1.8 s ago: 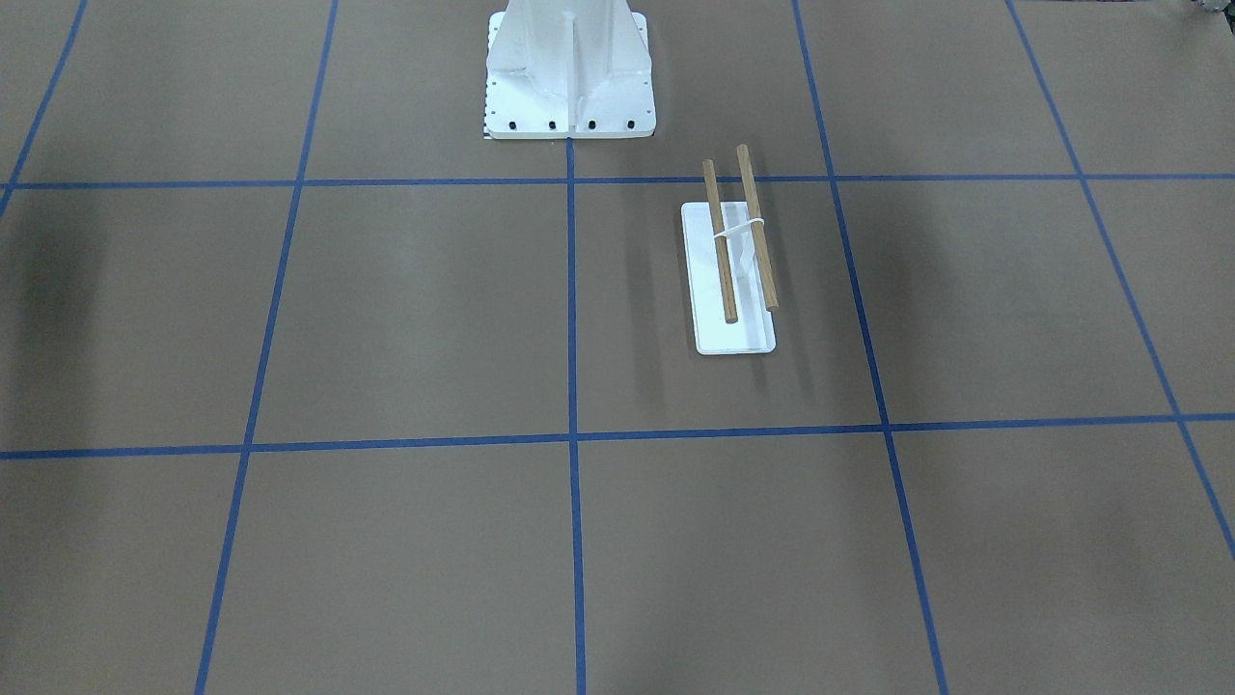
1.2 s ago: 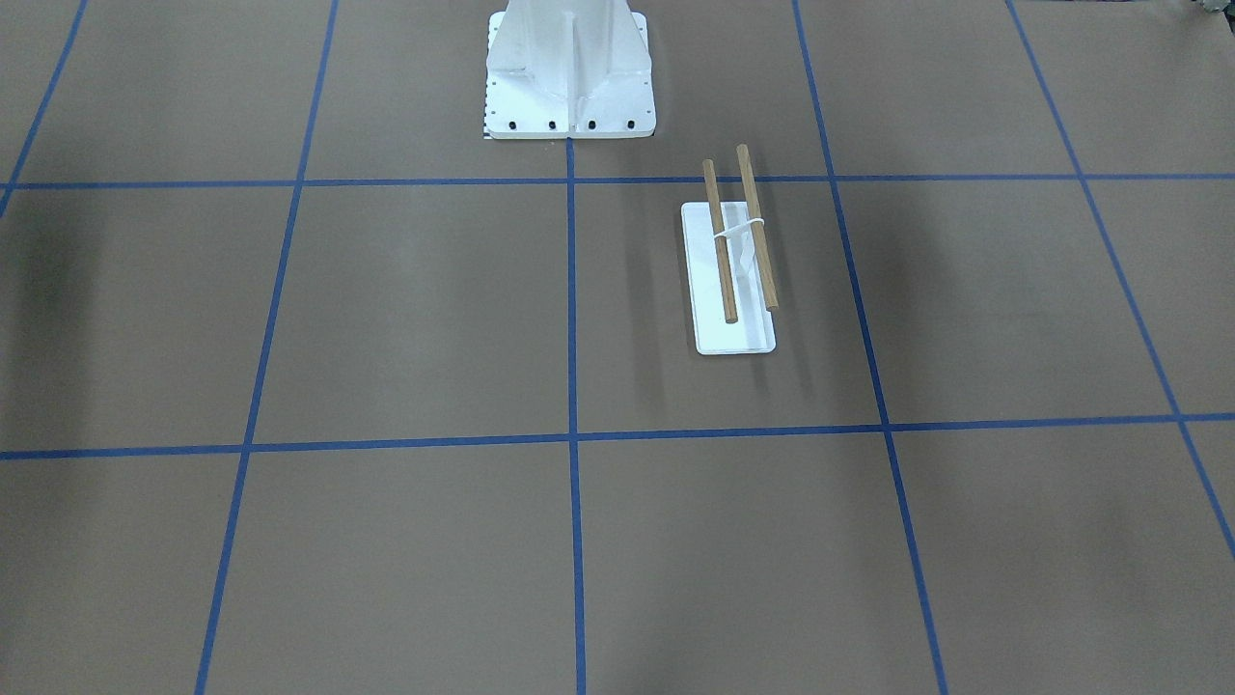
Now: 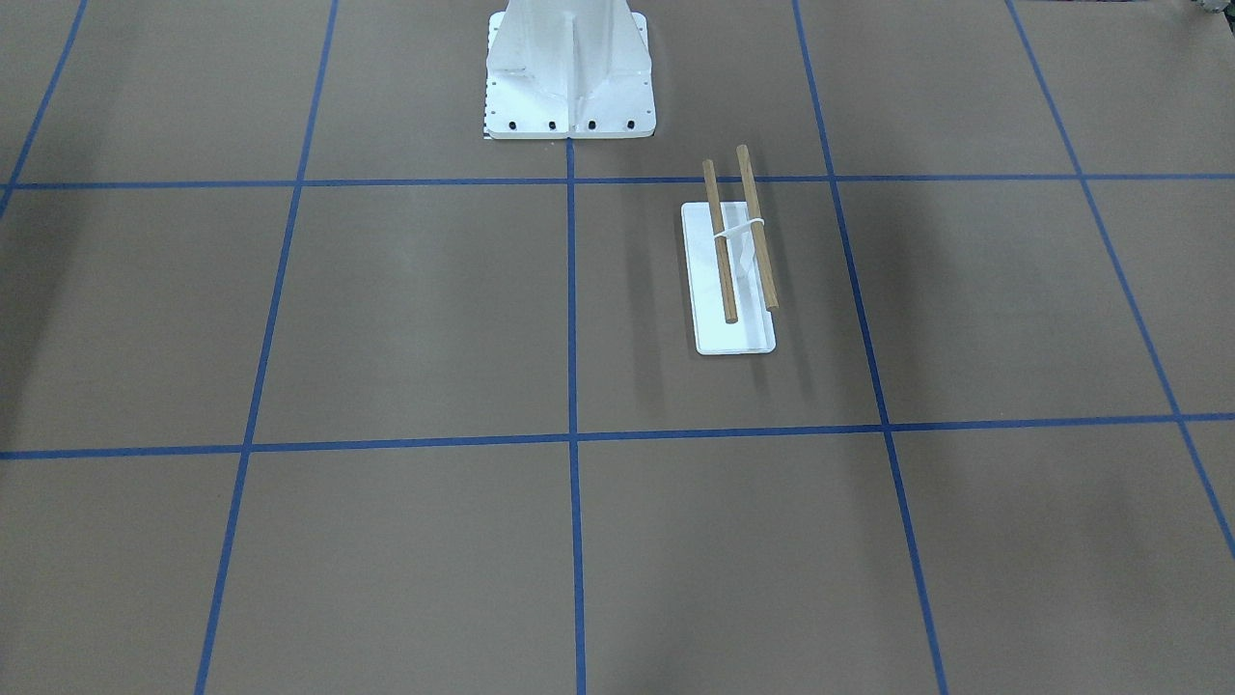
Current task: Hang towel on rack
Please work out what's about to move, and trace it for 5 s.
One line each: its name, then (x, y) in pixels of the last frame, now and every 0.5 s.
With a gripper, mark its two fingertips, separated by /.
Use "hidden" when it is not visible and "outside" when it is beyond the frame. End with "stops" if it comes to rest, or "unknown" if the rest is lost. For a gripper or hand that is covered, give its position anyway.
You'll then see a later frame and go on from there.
grey towel: hidden hidden hidden hidden hidden hidden hidden hidden hidden (122, 396) (318, 343)
robot's left gripper: outside outside outside outside outside outside outside outside outside (1128, 356)/(1084, 368) (920, 341)/(879, 365)
robot's right gripper: outside outside outside outside outside outside outside outside outside (71, 382)/(67, 382) (326, 312)/(322, 312)

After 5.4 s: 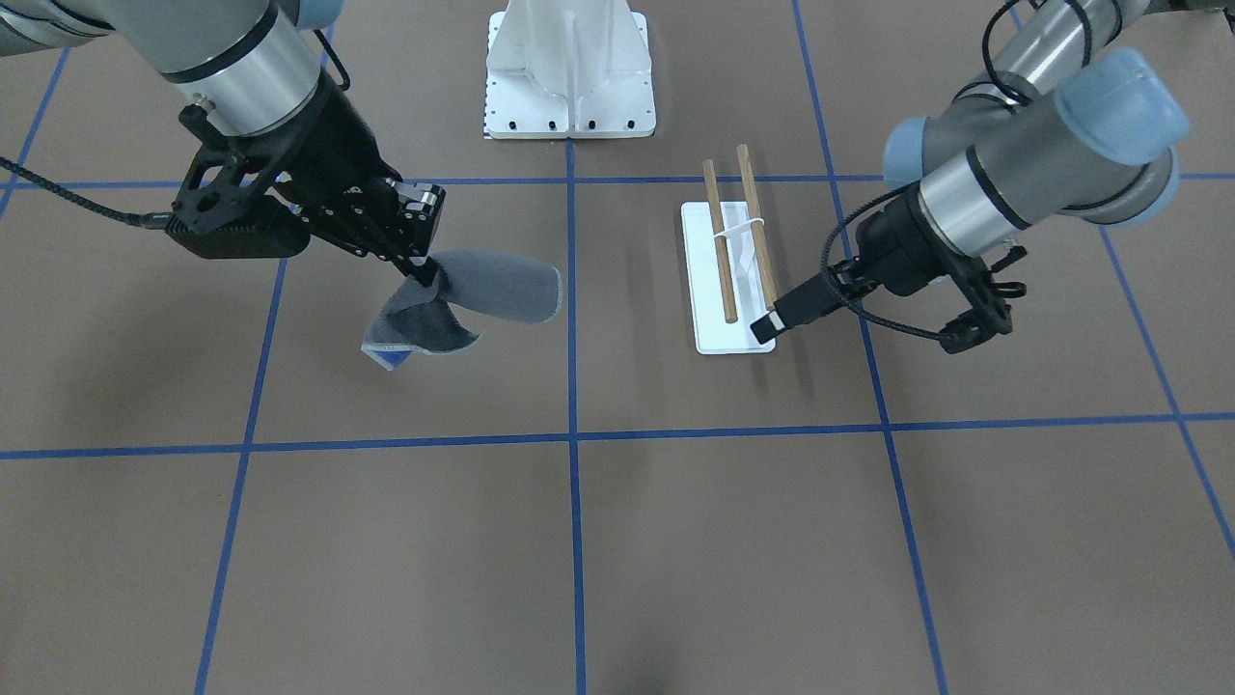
grey towel: (459, 305) (528, 282) (546, 278) (559, 275) (572, 273) (571, 270) (567, 267) (560, 278) (552, 290) (558, 293) (616, 264)
robot's left gripper: (799, 318)/(758, 334) (694, 283)/(646, 282) (667, 263)/(619, 252) (654, 255)/(614, 240) (663, 261)/(629, 236) (667, 269)/(642, 239) (658, 267)/(644, 248) (649, 252)/(649, 251) (648, 247)/(648, 247) (643, 226)/(643, 226) (635, 176)/(635, 175)
robot's right gripper: (434, 277)/(430, 277) (507, 254)/(504, 254) (529, 250)/(526, 250) (547, 258)/(544, 258) (558, 249)/(555, 249) (553, 242)/(550, 242) (552, 241)/(549, 241) (553, 240)/(550, 240) (544, 243)/(539, 244) (459, 232)/(407, 240) (387, 248)/(319, 254)

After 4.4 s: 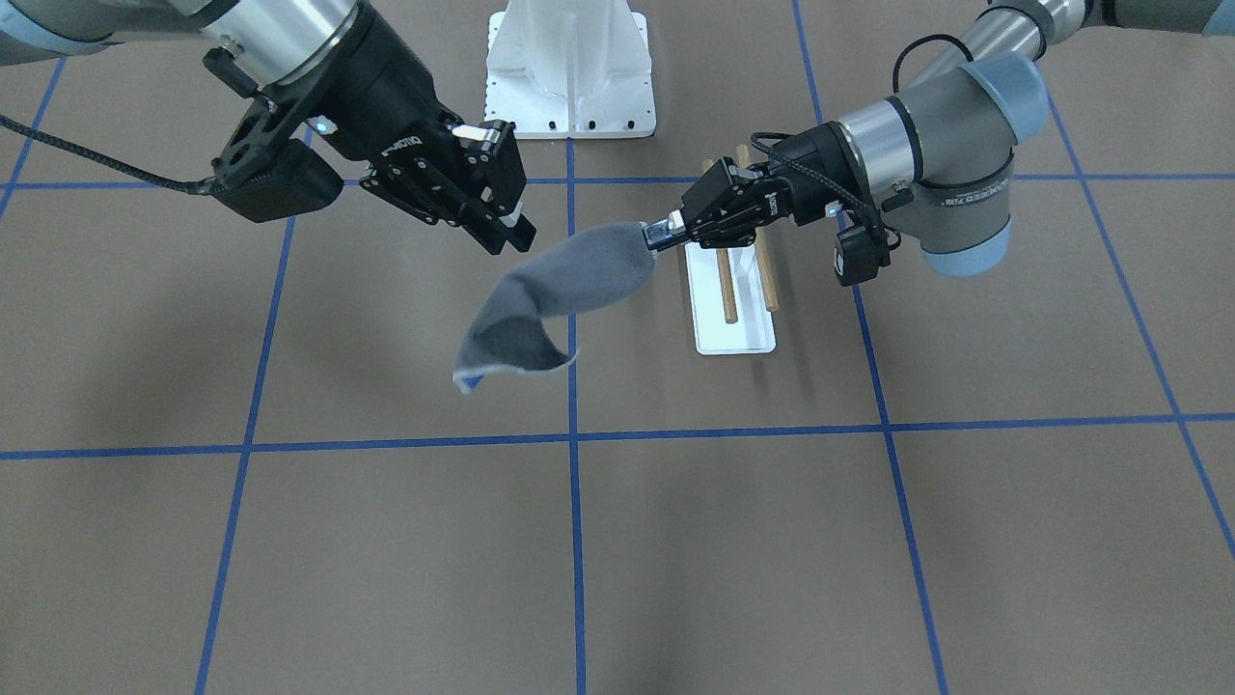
grey towel: (546, 299) (604, 270) (662, 241) (691, 240) (712, 241) (729, 236) (747, 231) (741, 238) (730, 247) stops
robot's left gripper: (643, 232)/(643, 232) (636, 189)/(636, 189) (662, 155)/(662, 155) (719, 162)/(719, 162) (773, 152)/(773, 152) (823, 171)/(823, 171) (865, 182)/(865, 181) (879, 195)/(879, 195) (906, 224)/(902, 196) (1019, 282)/(1011, 252) (1182, 335)/(1141, 316)
robot's right gripper: (485, 233)/(439, 240) (400, 241)/(331, 249) (332, 274)/(268, 273) (260, 301)/(195, 297) (229, 315)/(162, 311) (187, 334)/(119, 327) (159, 341)/(91, 334) (152, 347)/(84, 338) (142, 349)/(74, 340) (97, 351)/(24, 345) (1, 353)/outside

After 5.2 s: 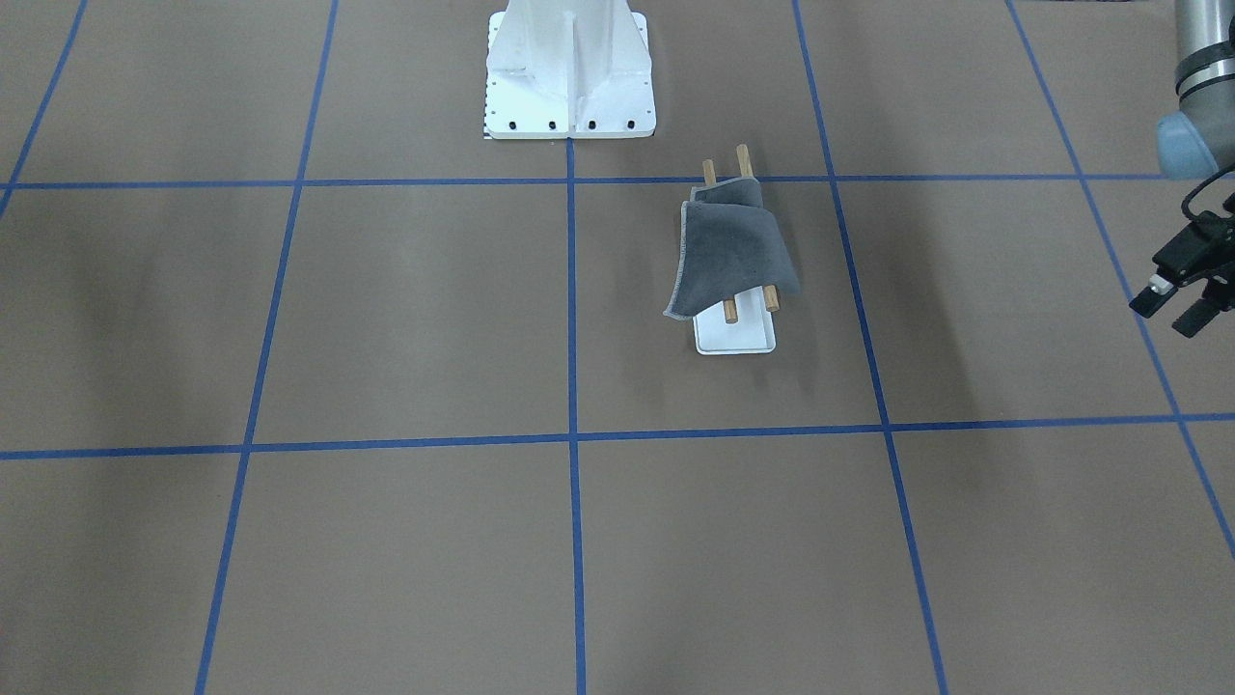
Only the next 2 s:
robot's left gripper: outside/(1182, 331) outside outside outside outside

